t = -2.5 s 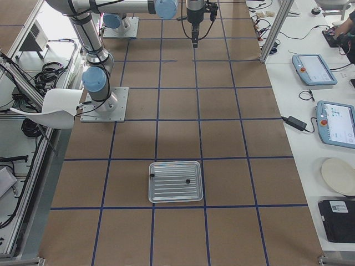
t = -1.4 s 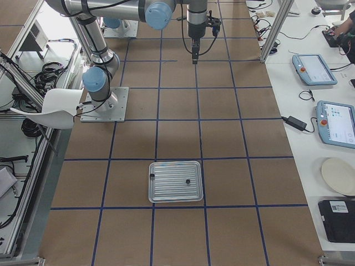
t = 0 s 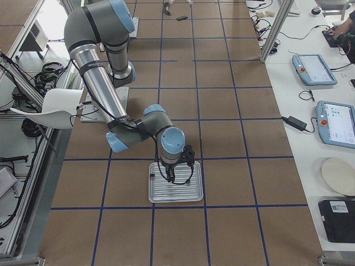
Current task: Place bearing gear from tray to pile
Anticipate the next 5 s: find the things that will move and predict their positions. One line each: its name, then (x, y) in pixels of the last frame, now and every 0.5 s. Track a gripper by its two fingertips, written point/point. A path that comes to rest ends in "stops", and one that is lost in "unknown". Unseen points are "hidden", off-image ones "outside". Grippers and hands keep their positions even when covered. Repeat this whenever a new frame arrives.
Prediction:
small black bearing gear: (152, 176) (152, 176) (152, 176) hidden hidden hidden (168, 121) (177, 86) (186, 54) hidden hidden
robot's right gripper: (165, 162)/(168, 180) (160, 165)/(161, 181) (154, 170)/(155, 184) (152, 174)/(152, 181) (153, 177)/(153, 180) (161, 159)/(161, 161) (168, 111)/(168, 113) (177, 74)/(176, 76) (188, 53)/(187, 54) (191, 50)/(190, 51) (191, 51)/(189, 54)

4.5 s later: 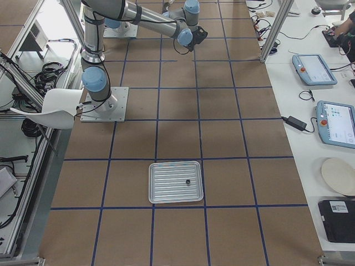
small black bearing gear: hidden hidden (192, 57) hidden hidden hidden hidden (194, 57) (195, 37) (196, 16) (191, 12)
robot's left gripper: outside outside outside/(191, 2) (196, 19)/(196, 26) (194, 42)/(195, 50) (192, 52)/(194, 61) (191, 54)/(192, 62) (194, 57)/(194, 59) (197, 44)/(197, 46) (196, 18)/(196, 20) (189, 8)/(188, 9)
robot's right gripper: (191, 50)/(190, 51) (191, 51)/(189, 54) (196, 46)/(189, 54) (192, 52)/(187, 62) (186, 75)/(184, 89) (185, 114)/(188, 130) (190, 159)/(195, 176) (189, 173)/(194, 190) (189, 178)/(193, 193) (188, 179)/(191, 193) (187, 184)/(189, 189)

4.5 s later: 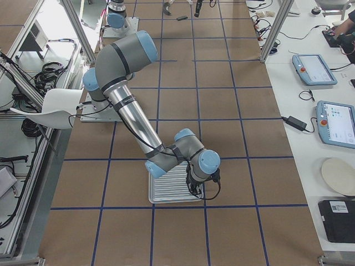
small black bearing gear: (196, 16) (191, 12) (186, 9) hidden hidden hidden hidden hidden hidden hidden hidden
small black bearing gear: hidden hidden hidden hidden (190, 86) (193, 65) hidden hidden hidden (194, 59) (194, 59)
robot's left gripper: (196, 18)/(196, 20) (189, 8)/(188, 9) (185, 10)/(184, 11) (186, 7)/(185, 11) (186, 2)/(185, 7) outside/(185, 5) outside/(185, 3) outside/(186, 2) outside/(190, 6) (191, 8)/(191, 15) (188, 26)/(190, 33)
robot's right gripper: (188, 179)/(191, 193) (187, 184)/(189, 189) (186, 176)/(187, 180) (187, 129)/(187, 133) (191, 81)/(190, 84) (196, 52)/(195, 55) (196, 50)/(194, 53) (193, 53)/(192, 55) (196, 49)/(192, 56) (204, 39)/(200, 49) (204, 36)/(201, 47)

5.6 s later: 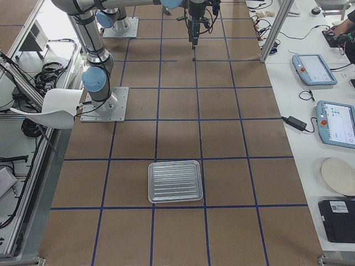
robot's left gripper: (189, 44)/(192, 51) (189, 52)/(192, 59) (192, 55)/(194, 62) (193, 59)/(194, 61) (198, 39)/(199, 41) (194, 12)/(194, 13) (184, 0)/(184, 1) outside/(181, 1) (186, 7)/(186, 9) stops
robot's right gripper: (194, 31)/(195, 42) (192, 37)/(193, 48) (195, 38)/(196, 49) (194, 38)/(193, 50) stops

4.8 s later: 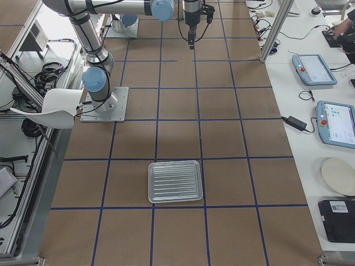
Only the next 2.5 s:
robot's left gripper: (187, 10)/(187, 11) (186, 10)/(186, 11) (187, 6)/(187, 9) outside outside outside

